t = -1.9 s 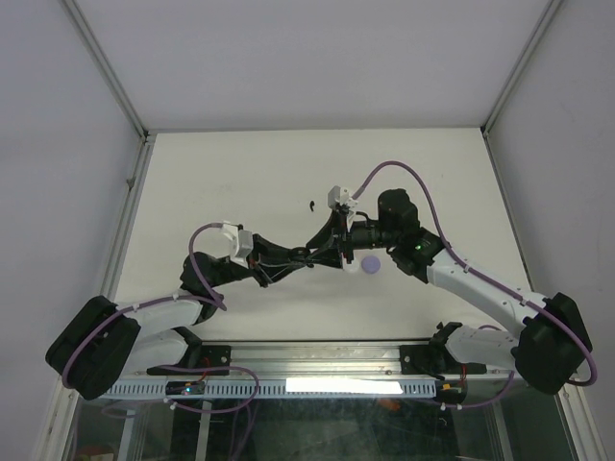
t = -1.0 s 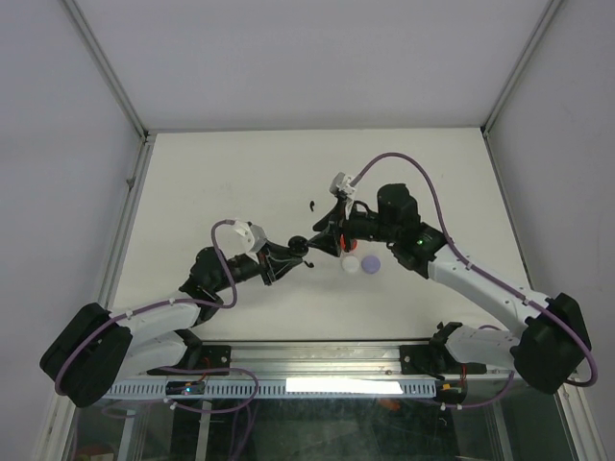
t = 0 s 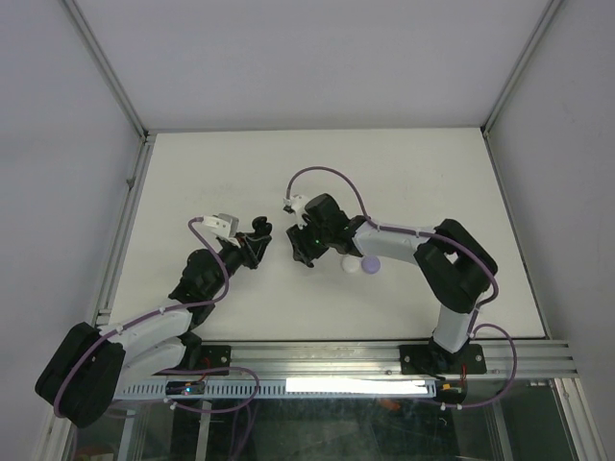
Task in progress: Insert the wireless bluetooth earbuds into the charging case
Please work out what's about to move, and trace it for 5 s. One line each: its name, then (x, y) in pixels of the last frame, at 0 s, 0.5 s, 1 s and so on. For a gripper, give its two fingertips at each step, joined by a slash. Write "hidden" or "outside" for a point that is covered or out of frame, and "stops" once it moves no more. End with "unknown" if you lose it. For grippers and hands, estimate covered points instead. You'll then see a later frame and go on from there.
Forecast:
black round charging case: (261, 227) (261, 227) (261, 227) (261, 227) (261, 227) (263, 229) (271, 233) (282, 238) hidden hidden hidden
robot's left gripper: (264, 233)/(269, 236) (263, 234)/(268, 236) (263, 235)/(268, 237) (263, 235)/(268, 237) (264, 235)/(269, 237) (265, 237)/(270, 239) (272, 237)/(277, 240) (284, 246)/(288, 251) (289, 251)/(292, 256) stops
robot's right gripper: (295, 258)/(304, 250) (294, 270)/(302, 262) (299, 280)/(307, 271) (311, 265)/(318, 259) (310, 268)/(317, 262) (311, 266)/(315, 262) (318, 253)/(321, 250) (313, 229)/(316, 226) (293, 236)/(295, 233) (283, 238)/(285, 234) (282, 240)/(285, 236)

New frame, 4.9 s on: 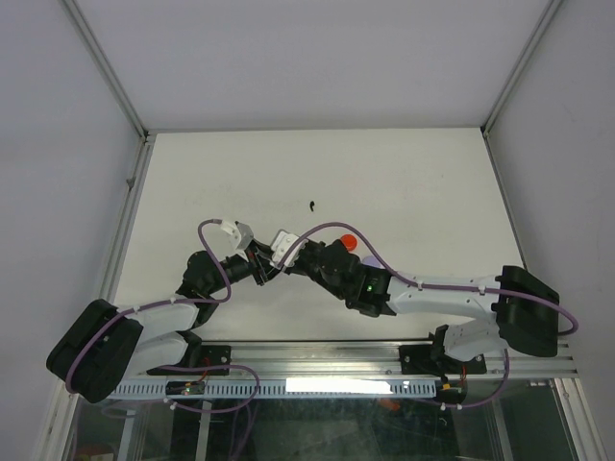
robot's right gripper: (281, 240)/(284, 236) (283, 241)/(286, 238) (283, 246)/(285, 242) (284, 250)/(286, 246) (277, 254)/(286, 241) (284, 246)/(302, 223) (297, 242)/(315, 221) (295, 252)/(311, 229) (291, 255)/(307, 232) (287, 257)/(305, 232) (280, 250)/(301, 224)

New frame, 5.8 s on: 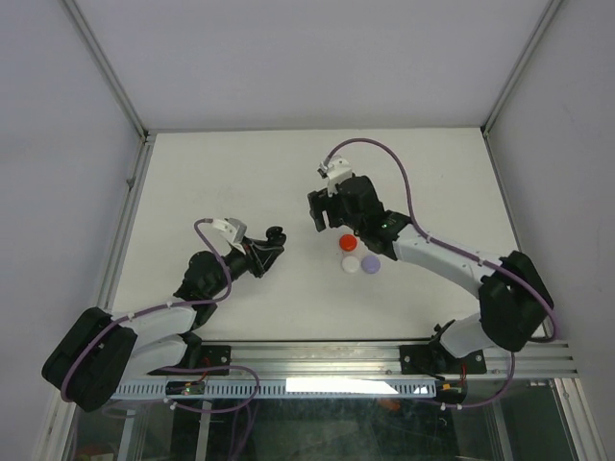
black earbud: hidden hidden hidden hidden hidden (332, 287) (332, 287) (331, 287) (333, 289) hidden (311, 233)
robot's right gripper: (311, 212)/(334, 200) (310, 204)/(324, 198) (308, 204)/(316, 201) (312, 209)/(315, 208) (324, 257)/(328, 255) (328, 283)/(334, 279) (327, 283)/(333, 278) (327, 282)/(331, 280) (331, 282)/(333, 281) (319, 253)/(321, 251) (309, 224)/(311, 222)

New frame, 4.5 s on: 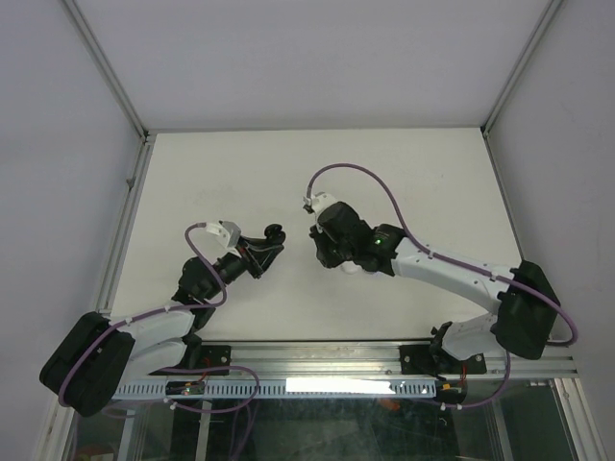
black round charging case: (275, 233) (283, 237) (286, 235) (286, 236) (286, 236) (286, 236) (286, 235) (284, 234) (286, 237) (289, 242) (293, 245)
black earbud: hidden (311, 233) (299, 232) hidden hidden hidden hidden hidden hidden hidden hidden
robot's left gripper: (278, 241)/(282, 244) (287, 245)/(290, 249) (292, 243)/(294, 248) (292, 243)/(294, 248) (292, 243)/(294, 248) (292, 244)/(294, 249) (292, 243)/(294, 248) (291, 243)/(293, 247) (292, 246)/(294, 251) (295, 252)/(296, 258) (297, 254)/(299, 259)
robot's right gripper: (320, 255)/(322, 253) (310, 224)/(312, 223) (298, 226)/(299, 224) (289, 227)/(290, 225) (286, 230)/(287, 228) (286, 231)/(287, 229) (287, 234)/(289, 232) (286, 239)/(291, 231) (292, 238)/(307, 218) (278, 253)/(292, 235) (280, 255)/(288, 237)

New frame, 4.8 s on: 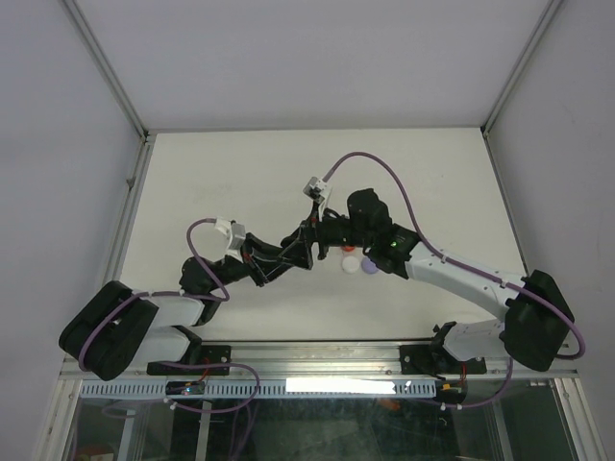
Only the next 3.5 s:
black round charging case: (290, 245) (296, 246) (306, 245) (318, 245) (330, 245) stops
robot's left gripper: (296, 253)/(298, 259) (300, 253)/(301, 258) (315, 258)/(317, 259) (328, 265)/(331, 263) (330, 257)/(343, 252) (284, 252)/(310, 247) (219, 225)/(250, 223) (194, 229)/(227, 228)
robot's right gripper: (277, 257)/(287, 239) (286, 250)/(297, 230) (325, 243)/(349, 231) (344, 242)/(371, 230) (349, 243)/(377, 231) (365, 242)/(399, 235) (392, 242)/(428, 240) (410, 240)/(446, 240)

